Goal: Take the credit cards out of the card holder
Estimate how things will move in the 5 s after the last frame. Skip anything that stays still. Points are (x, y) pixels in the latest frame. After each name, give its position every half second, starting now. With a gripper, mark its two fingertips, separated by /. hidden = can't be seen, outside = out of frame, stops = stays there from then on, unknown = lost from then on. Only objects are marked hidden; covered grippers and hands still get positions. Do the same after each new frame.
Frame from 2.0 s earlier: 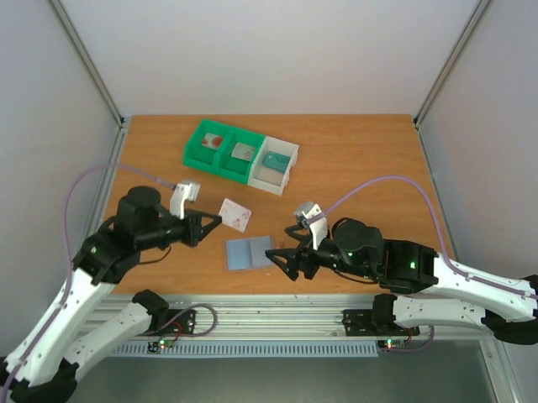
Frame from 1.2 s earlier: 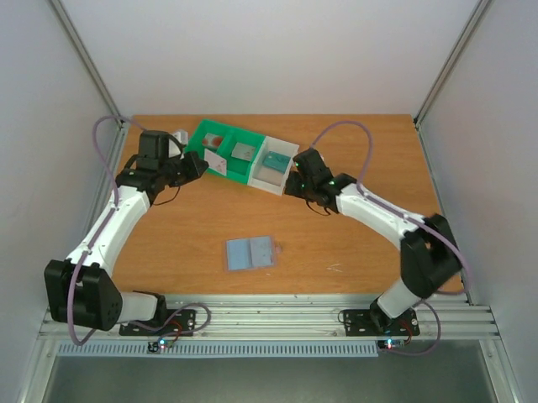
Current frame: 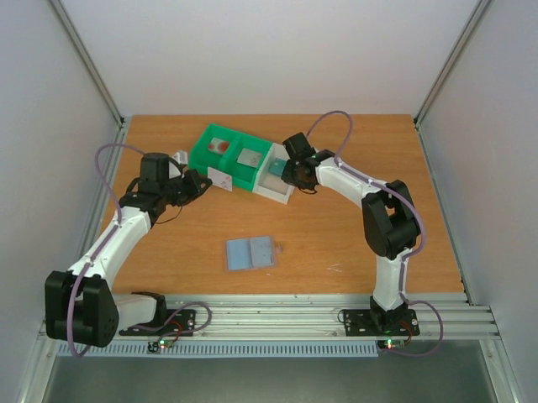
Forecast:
green and white compartment tray: (242, 163) (244, 179) (244, 185) stops
white patterned card: (219, 179) (224, 179) (237, 179) (241, 175) stops
robot's left gripper: (212, 182)/(212, 182) (217, 181)/(217, 181) (230, 180)/(230, 180) (235, 174)/(235, 174) (238, 174)/(241, 173) (232, 169)/(241, 166) (221, 174)/(233, 171) (215, 228)/(224, 226) (224, 248)/(229, 246) (229, 254)/(230, 253) (230, 254)/(230, 254)
robot's right gripper: (289, 177)/(293, 176) (289, 194)/(292, 194) (283, 199)/(290, 199) (280, 197)/(291, 196) (280, 192)/(295, 190) (283, 189)/(298, 187) (281, 207)/(294, 203) (260, 244)/(271, 237) (254, 252)/(266, 246) stops

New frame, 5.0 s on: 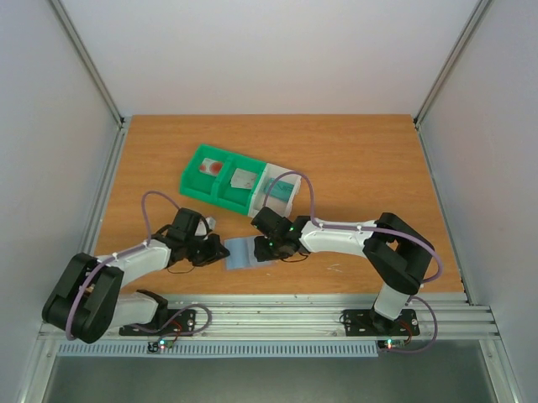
blue card holder: (249, 253) (248, 253) (248, 253) (248, 253) (248, 253) (248, 253) (248, 252) (249, 252) (251, 251) (259, 245) (261, 244)
white card with black stripe: hidden hidden hidden hidden (239, 251) (239, 252) (240, 252) (240, 251) (244, 248) (254, 242) (256, 241)
white card with red circles: hidden hidden (260, 251) (260, 251) (260, 251) (260, 251) (260, 251) (261, 251) (262, 249) (271, 242) (272, 241)
robot's left gripper: (229, 254)/(230, 254) (228, 253)/(230, 253) (228, 254)/(230, 253) (225, 253)/(229, 252) (226, 252)/(230, 250) (227, 250)/(229, 249) (227, 253)/(227, 253) (227, 253)/(227, 253) (225, 253)/(226, 253) (224, 251)/(227, 250) (235, 246)/(238, 244)
robot's right gripper: (254, 255)/(265, 249) (250, 256)/(261, 249) (240, 253)/(251, 247) (237, 249)/(241, 246) (242, 248)/(247, 245) (245, 250)/(250, 248) (245, 246)/(249, 244) (243, 246)/(246, 245) (250, 238)/(250, 238) (260, 236)/(260, 236) (261, 235)/(261, 235)

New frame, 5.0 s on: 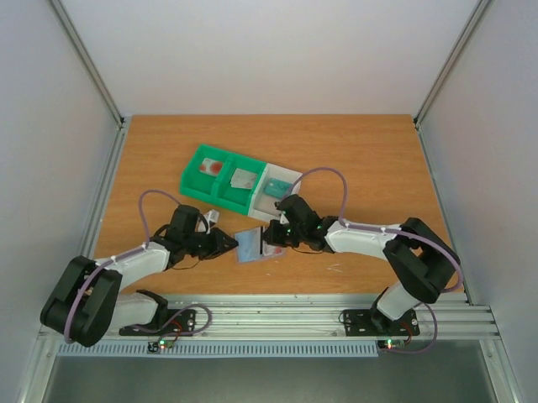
white card with black stripe: (256, 241) (263, 232) (257, 219) (250, 210) (245, 207) (239, 205) (236, 206) (233, 201) (233, 189) (236, 177) (233, 175)
robot's left gripper: (235, 246)/(238, 244) (233, 235)/(239, 232) (219, 221)/(226, 221) (205, 213)/(215, 225) (214, 213)/(222, 231) (225, 208)/(232, 224) (228, 210)/(231, 216) (226, 210)/(226, 210) (220, 187)/(220, 187) (230, 177)/(230, 177) (228, 175)/(228, 175)
robot's right gripper: (261, 235)/(261, 235) (268, 229)/(268, 229) (261, 217)/(261, 217) (261, 205)/(261, 205) (258, 203)/(258, 203) (249, 200)/(249, 200) (245, 201)/(245, 201) (242, 196)/(250, 206) (268, 197)/(283, 201) (276, 212)/(302, 208) (276, 214)/(303, 207)

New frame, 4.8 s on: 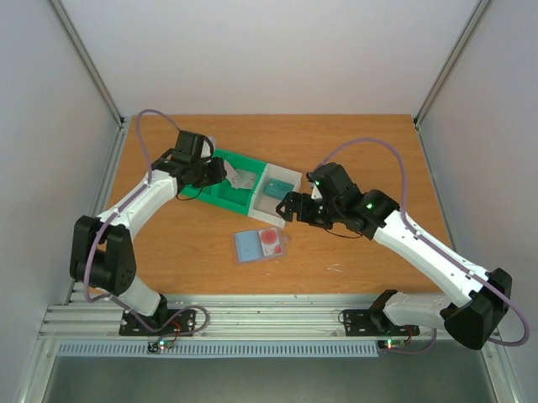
white card with black stripe: (231, 175) (237, 175) (240, 174) (242, 177) stops
robot's left gripper: (227, 173)/(227, 173) (235, 174)/(235, 174) (239, 171)/(239, 171) (237, 167)/(241, 166) (230, 169)/(240, 167) (219, 191)/(232, 190) (216, 233)/(228, 231) (221, 241)/(231, 238) (222, 244)/(231, 241) (225, 250)/(233, 246) (234, 250)/(238, 248)
robot's right gripper: (276, 214)/(302, 207) (280, 212)/(306, 205) (284, 211)/(310, 203) (284, 210)/(310, 203) (286, 214)/(311, 206) (293, 232)/(308, 228) (271, 249)/(281, 245) (267, 240)/(275, 235) (269, 240)/(275, 236) (263, 250)/(268, 247) (265, 251)/(269, 248)

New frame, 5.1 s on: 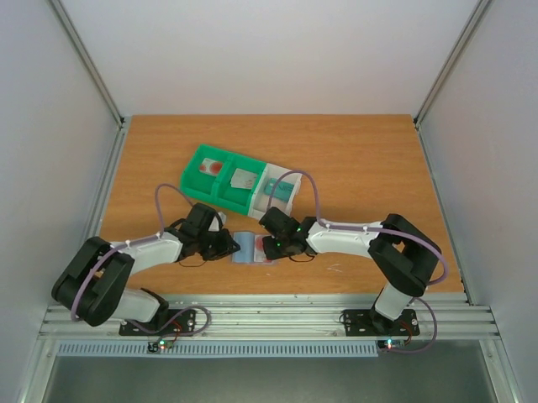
robot's left gripper: (238, 250)/(240, 249) (234, 243)/(240, 241) (242, 248)/(248, 246) (248, 248)/(253, 246) (243, 248)/(248, 247) (246, 244)/(252, 243) (255, 246)/(259, 245) (257, 246)/(257, 246) (259, 241)/(259, 241) (251, 244)/(256, 243) (251, 247)/(256, 246)

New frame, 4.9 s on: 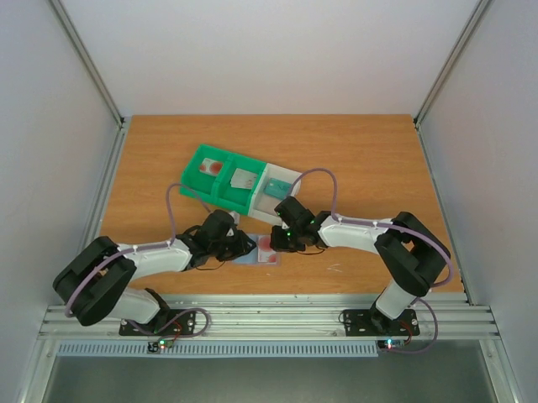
white card with red circles: (267, 249) (267, 249) (267, 249) (266, 249) (266, 249) (266, 249) (265, 249) (264, 249) (262, 249) (259, 249) (254, 250)
robot's left gripper: (251, 247)/(256, 245) (254, 247)/(259, 245) (254, 248)/(259, 246) (254, 249)/(259, 247) (257, 249)/(257, 249) (256, 246)/(256, 246) (251, 249)/(256, 247) (253, 250)/(258, 248) (255, 249)/(255, 249) (251, 249)/(251, 249) (244, 250)/(246, 250)

